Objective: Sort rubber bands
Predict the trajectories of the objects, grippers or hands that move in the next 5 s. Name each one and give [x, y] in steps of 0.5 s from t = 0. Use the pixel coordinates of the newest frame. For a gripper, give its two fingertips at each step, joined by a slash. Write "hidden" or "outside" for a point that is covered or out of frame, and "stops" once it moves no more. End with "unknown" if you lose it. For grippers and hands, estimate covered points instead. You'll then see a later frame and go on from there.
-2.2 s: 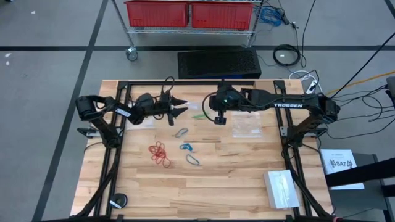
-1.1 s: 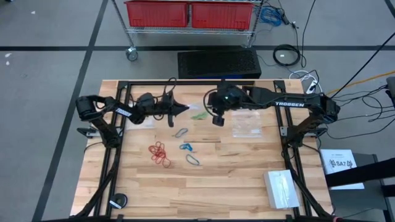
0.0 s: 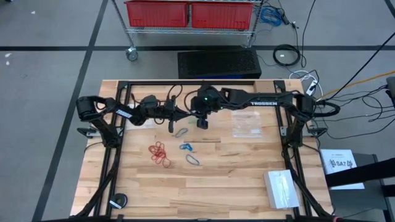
robot's left gripper: [190, 115]/[190, 115] [191, 115]/[191, 115] [191, 116]/[191, 116] [191, 115]/[191, 115] [191, 115]/[191, 115] [191, 114]/[191, 114] [188, 104]/[188, 105] [184, 96]/[186, 102] [162, 117]/[164, 123] [145, 123]/[147, 129] [146, 123]/[148, 129]
robot's right gripper: [190, 114]/[190, 111] [191, 115]/[191, 111] [194, 114]/[194, 114] [207, 113]/[207, 113] [218, 115]/[218, 115] [222, 113]/[222, 112] [223, 109]/[224, 102] [222, 112]/[224, 104] [218, 114]/[219, 106] stops

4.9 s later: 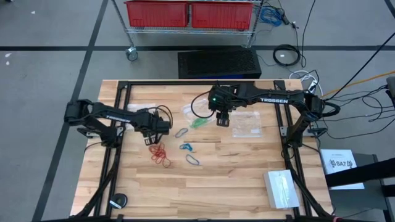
clear zip bag: [141, 117] [144, 116] [155, 114] [165, 111] [175, 108] [183, 107] [189, 109] [193, 111] stops
robot's left gripper: [146, 123]/[148, 129] [150, 125]/[152, 130] [168, 123]/[168, 123] [185, 112]/[186, 113] [173, 113]/[173, 120] [172, 114]/[172, 120] [177, 113]/[177, 113] [177, 110]/[177, 110] [180, 109]/[180, 109] stops
robot's right gripper: [217, 115]/[218, 107] [217, 115]/[218, 107] [220, 114]/[220, 106] [226, 105]/[228, 96] [227, 105]/[229, 97] [227, 105]/[229, 97] [231, 100]/[232, 96] [219, 110]/[219, 110] [201, 111]/[202, 106] [189, 111]/[190, 104] [190, 105]/[190, 105]

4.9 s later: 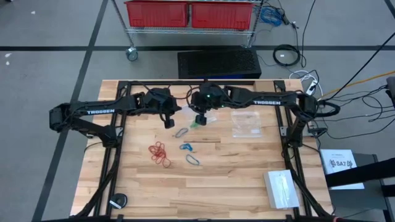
robot's left gripper: [180, 109]/[180, 109] [181, 94]/[182, 98] [175, 97]/[175, 102] [174, 100]/[174, 105] [174, 99]/[175, 105] [177, 101]/[177, 104] [180, 107]/[180, 107] stops
robot's right gripper: [189, 106]/[189, 106] [198, 98]/[198, 98] [203, 98]/[203, 98] [201, 102]/[201, 102] [200, 104]/[200, 104] [200, 104]/[200, 104] [204, 102]/[205, 100] [191, 111]/[193, 105] [180, 113]/[181, 107] [181, 110]/[182, 110] [195, 111]/[195, 111]

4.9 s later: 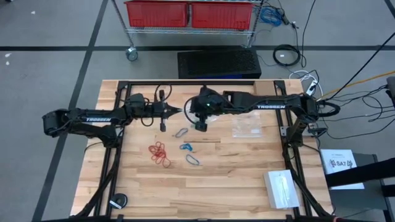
robot's right gripper: [191, 111]/[191, 111] [207, 114]/[207, 113] [211, 118]/[212, 115] [202, 114]/[204, 109] [204, 112]/[206, 104] [195, 112]/[195, 111] [195, 107]/[195, 107] [194, 109]/[194, 109] [194, 109]/[194, 108] [188, 112]/[189, 107] [184, 113]/[184, 113]

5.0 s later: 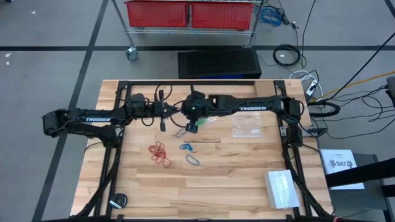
blue rubber band: [186, 147] [186, 147] [186, 147] [186, 147] [186, 147] [186, 147] [186, 147] [186, 147] [186, 147] [188, 144] [196, 116]
robot's right gripper: [184, 113]/[184, 113] [181, 108]/[182, 105] [188, 119]/[190, 110] [193, 116]/[195, 106] [193, 151]/[193, 143] [191, 151]/[193, 144] [191, 149]/[192, 147] [191, 150]/[192, 145] [193, 149]/[193, 147] [191, 144]/[191, 143] [199, 119]/[199, 119]

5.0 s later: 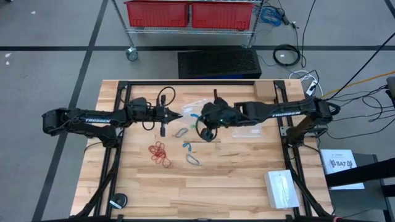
robot's right gripper: [199, 119]/[199, 119] [202, 116]/[202, 116] [199, 118]/[200, 115] [198, 117]/[200, 112] [201, 145]/[202, 140] [189, 148]/[192, 140] [188, 145]/[190, 141] [181, 142]/[181, 142] [187, 115]/[187, 115] [192, 109]/[192, 109] [192, 114]/[193, 111]

